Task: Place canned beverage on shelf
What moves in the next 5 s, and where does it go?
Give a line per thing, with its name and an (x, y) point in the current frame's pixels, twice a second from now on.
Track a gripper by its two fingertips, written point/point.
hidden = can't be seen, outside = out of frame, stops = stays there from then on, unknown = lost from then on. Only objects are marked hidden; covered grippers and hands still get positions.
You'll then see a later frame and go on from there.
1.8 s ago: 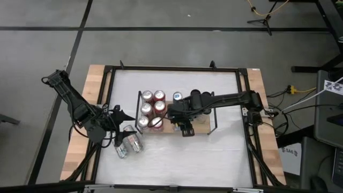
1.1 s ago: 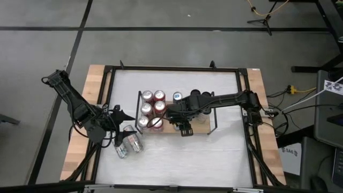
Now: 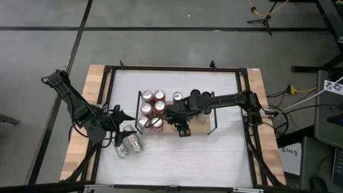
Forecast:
robot's left gripper: (136, 120)/(137, 132) (136, 120)/(137, 132) (136, 120)/(137, 132) (135, 124)/(137, 134) (127, 141)/(132, 145) (119, 153)/(128, 155) (113, 158)/(124, 159) (113, 150)/(124, 151) (112, 143)/(123, 143) stops
robot's right gripper: (179, 127)/(177, 119) (179, 128)/(177, 118) (179, 129)/(177, 117) (182, 128)/(180, 115) (190, 125)/(189, 112) (199, 131)/(197, 116) (197, 143)/(193, 128) (197, 147)/(192, 131) stops

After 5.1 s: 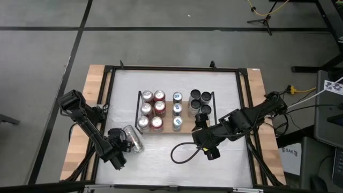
tall white can with black lid: hidden hidden hidden hidden hidden (117, 140) (120, 139) (122, 137) (125, 133) (129, 130) (141, 129)
robot's left gripper: (113, 141)/(123, 143) (112, 142)/(122, 144) (112, 143)/(122, 144) (112, 142)/(121, 144) (110, 142)/(119, 143) (109, 139)/(118, 141) (117, 138)/(126, 141) (120, 139)/(128, 143) (119, 135)/(127, 139) (123, 130)/(130, 135) (138, 127)/(143, 136)
robot's right gripper: (197, 147)/(192, 131) (197, 147)/(192, 131) (197, 147)/(192, 131) (197, 147)/(192, 131) (197, 147)/(192, 131) (197, 147)/(192, 131) (197, 147)/(192, 131) (195, 147)/(191, 132) (193, 148)/(189, 132) (189, 150)/(185, 134) (176, 133)/(181, 119)

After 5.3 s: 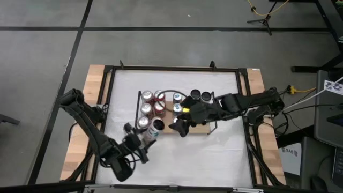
tall white can with black lid: (153, 132) (163, 135) (166, 137) (167, 137) (168, 137) stops
robot's left gripper: (150, 129)/(155, 139) (162, 130)/(167, 140) (165, 131)/(169, 142) (165, 132)/(169, 143) stops
robot's right gripper: (170, 126)/(177, 118) (167, 128)/(176, 123) (169, 131)/(179, 127) (168, 131)/(178, 127) (175, 128)/(185, 123) (175, 130)/(184, 125) (185, 135)/(195, 128) (199, 141)/(206, 131) (197, 144)/(204, 134) (196, 144)/(202, 134) (194, 147)/(200, 136)

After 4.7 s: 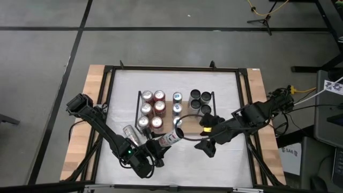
robot's right gripper: (195, 146)/(200, 135) (194, 147)/(199, 136) (193, 148)/(199, 136) (186, 139)/(194, 128) (179, 138)/(188, 130) (176, 137)/(185, 130) (177, 136)/(187, 129) (176, 139)/(185, 132) (176, 134)/(186, 128) (174, 139)/(184, 132) (171, 141)/(180, 133)

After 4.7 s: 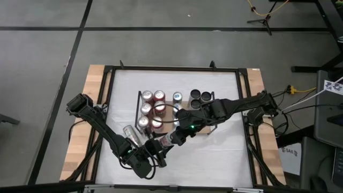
tall white can with black lid: (171, 138) (170, 139) (170, 139) (170, 139) (170, 139) (172, 141) (177, 137) (185, 129) (193, 121) stops
robot's right gripper: (172, 143)/(181, 135) (170, 139)/(179, 132) (171, 138)/(178, 131) (172, 138)/(178, 133) (172, 138)/(178, 133) (172, 139)/(178, 134) (182, 139)/(187, 132) (194, 133)/(197, 124) (196, 124)/(197, 115) (193, 123)/(194, 114) (191, 123)/(193, 113)

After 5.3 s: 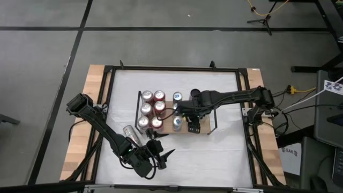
robot's left gripper: (170, 135)/(175, 149) (170, 135)/(175, 149) (170, 135)/(175, 149) (170, 135)/(175, 149) (170, 135)/(175, 149) (171, 137)/(175, 152) (162, 135)/(167, 148) (132, 151)/(142, 155) (126, 143)/(138, 144) (128, 140)/(141, 141) (125, 144)/(137, 145)
robot's right gripper: (191, 124)/(193, 113) (191, 125)/(193, 114) (191, 127)/(193, 114) (190, 127)/(192, 113) (191, 125)/(193, 111) (189, 121)/(191, 106) (202, 136)/(200, 118) (202, 153)/(198, 134) (198, 154)/(194, 136) stops

